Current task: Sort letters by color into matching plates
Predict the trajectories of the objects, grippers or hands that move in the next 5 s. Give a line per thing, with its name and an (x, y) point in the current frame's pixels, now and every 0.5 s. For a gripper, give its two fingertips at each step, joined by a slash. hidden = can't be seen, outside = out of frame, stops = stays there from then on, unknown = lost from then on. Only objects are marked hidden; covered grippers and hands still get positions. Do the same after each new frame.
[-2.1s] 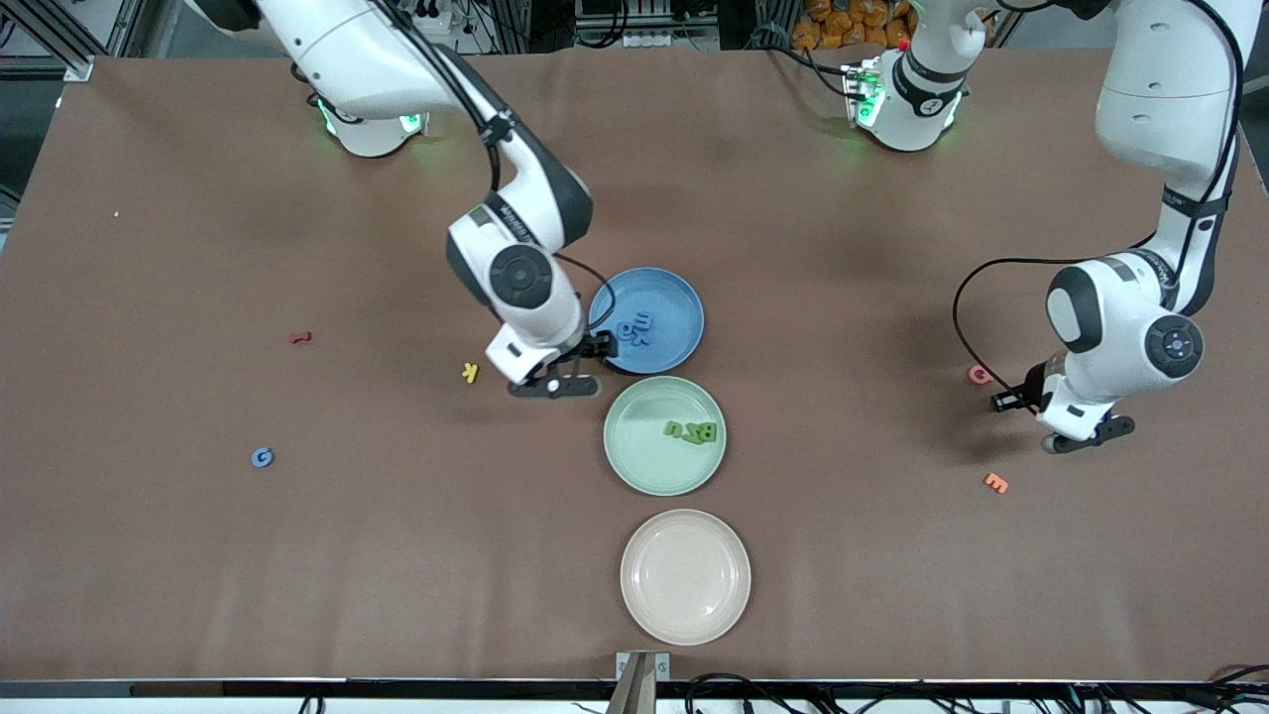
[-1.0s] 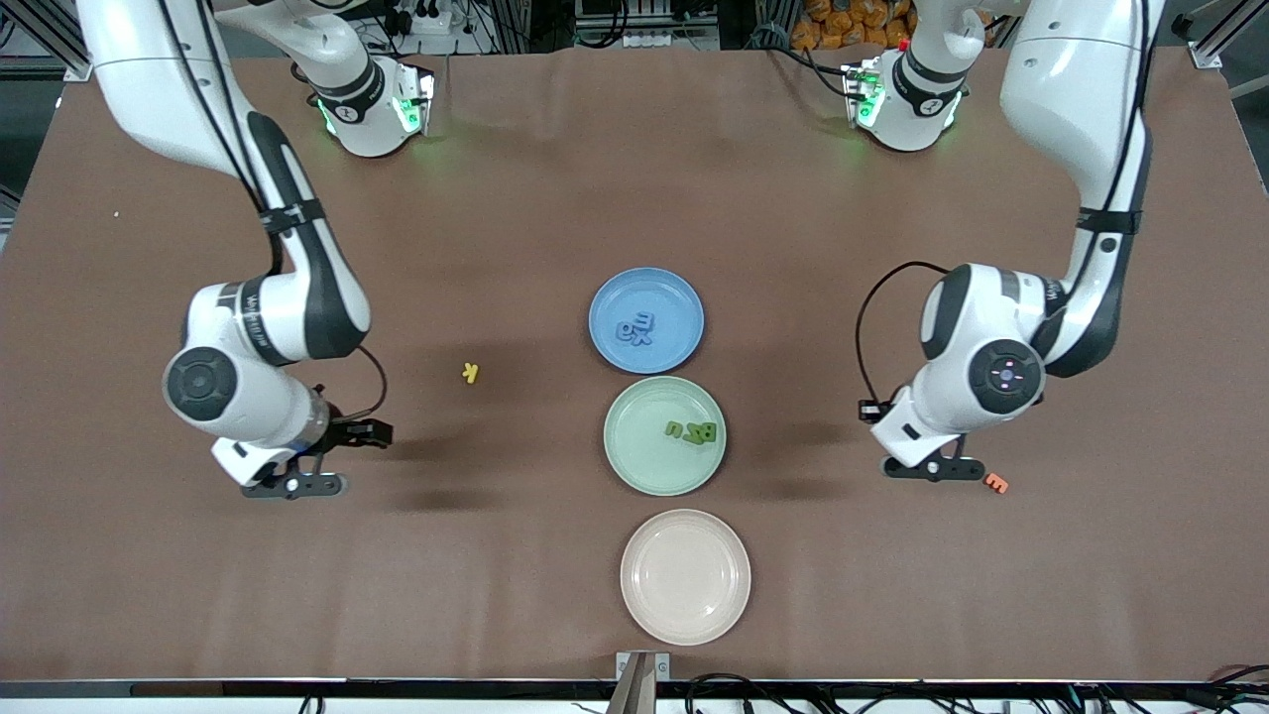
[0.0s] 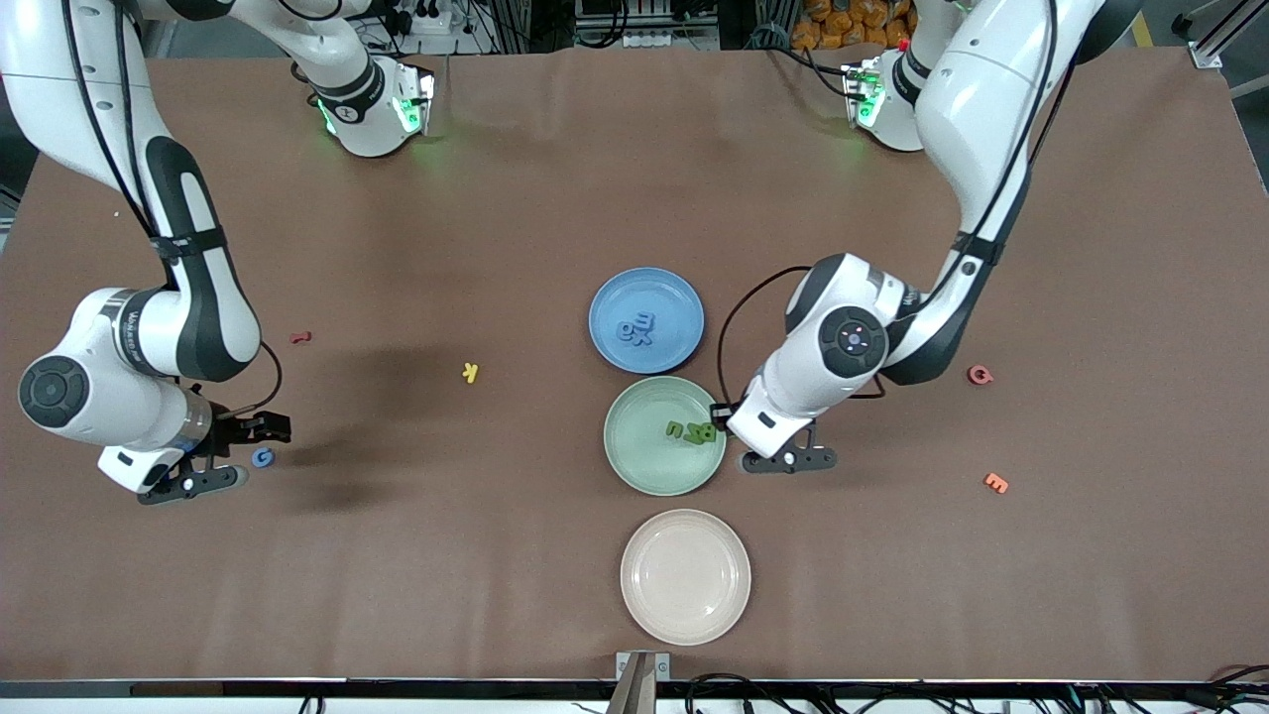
robot's left gripper: (728, 430)/(744, 429) (694, 427)/(710, 425) (701, 432)/(716, 430) (698, 432)/(721, 429) (687, 435)/(737, 427) (708, 455)/(761, 447) (781, 445)/(843, 446) (901, 411)/(974, 415) (984, 353)/(1066, 351) (1037, 323)/(1122, 321) (1084, 297)/(1169, 297)
robot's right gripper: (230, 450)/(286, 436) (222, 462)/(277, 451) (229, 468)/(282, 457) (231, 464)/(283, 454) (237, 462)/(283, 453) (251, 462)/(279, 456) (254, 462)/(273, 459) (261, 463)/(281, 459) (292, 452)/(312, 450) (376, 430)/(397, 429) (467, 403)/(488, 400)

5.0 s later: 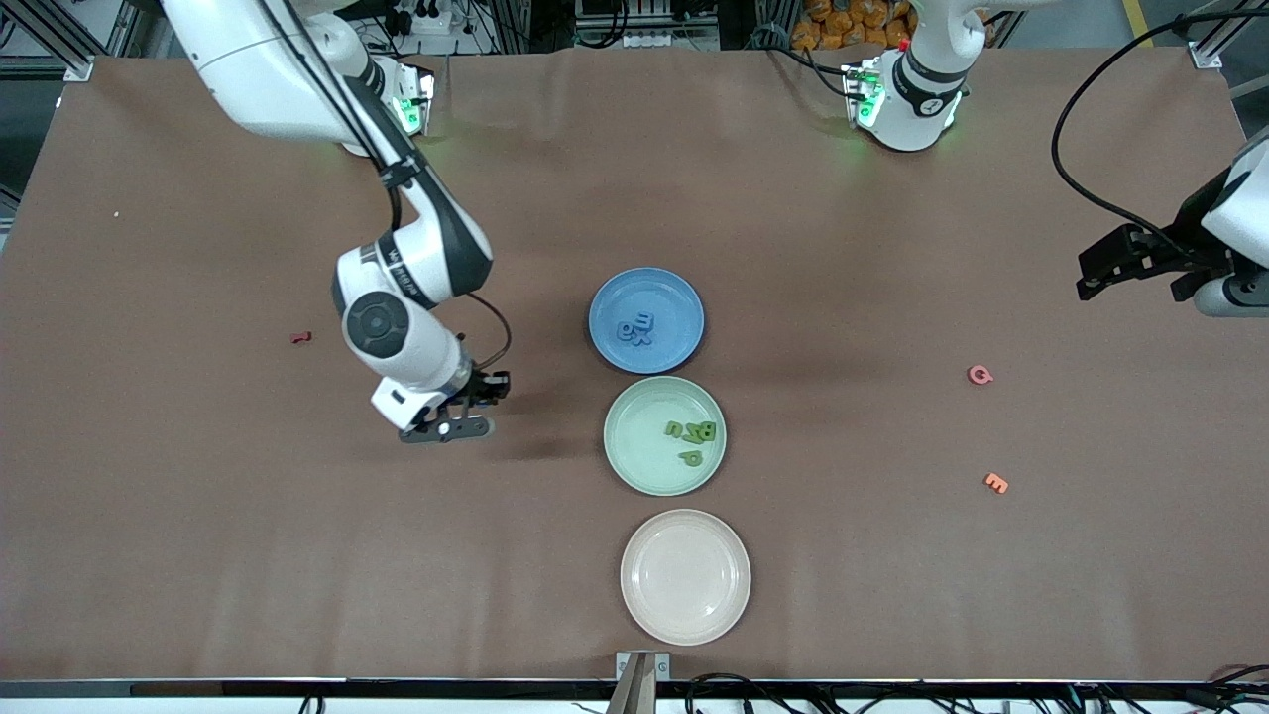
robot's left gripper: (1083, 294)/(1169, 294) (1087, 270)/(1173, 270) stops
robot's right gripper: (474, 400)/(494, 398) (546, 362)/(566, 358) (597, 340)/(616, 337) (612, 334)/(644, 329) (581, 353)/(634, 348) (472, 397)/(529, 394) (336, 431)/(396, 434) (214, 434)/(281, 437) (114, 355)/(192, 362) (49, 285)/(138, 295) (59, 269)/(143, 275)

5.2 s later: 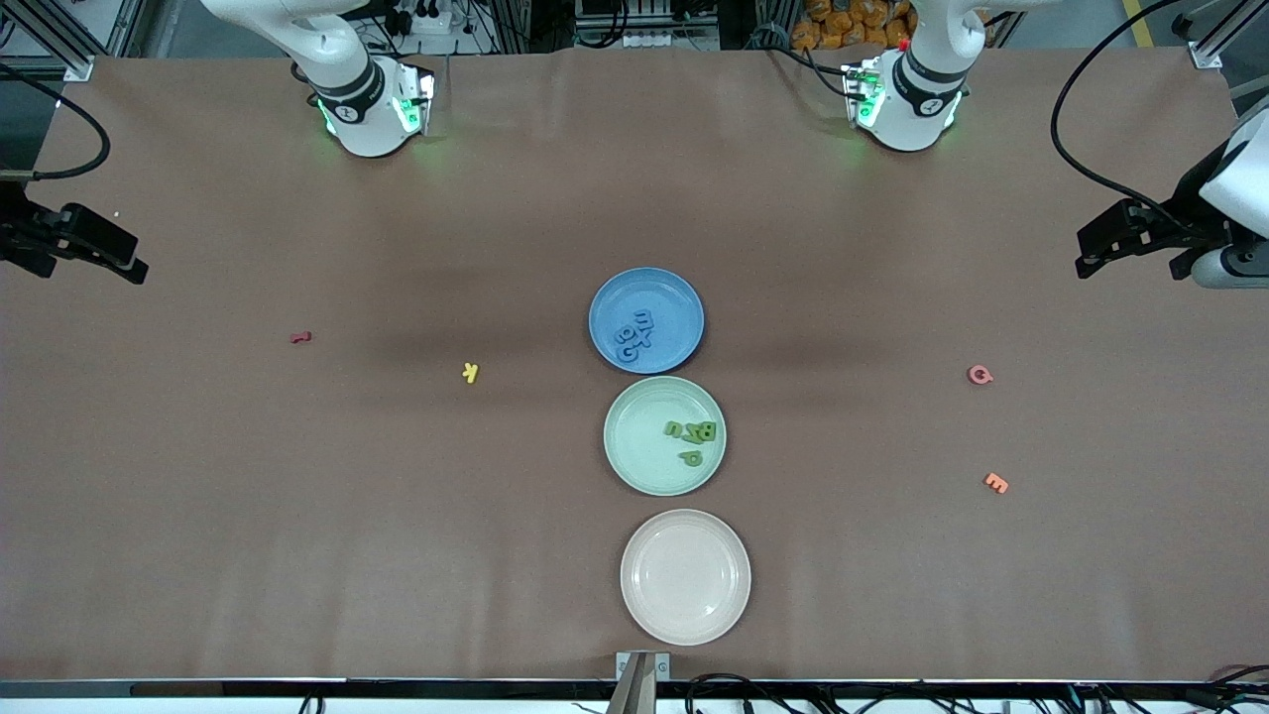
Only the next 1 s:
robot's right gripper: (59, 271)/(143, 276) (78, 289)/(159, 294) (85, 291)/(165, 296)

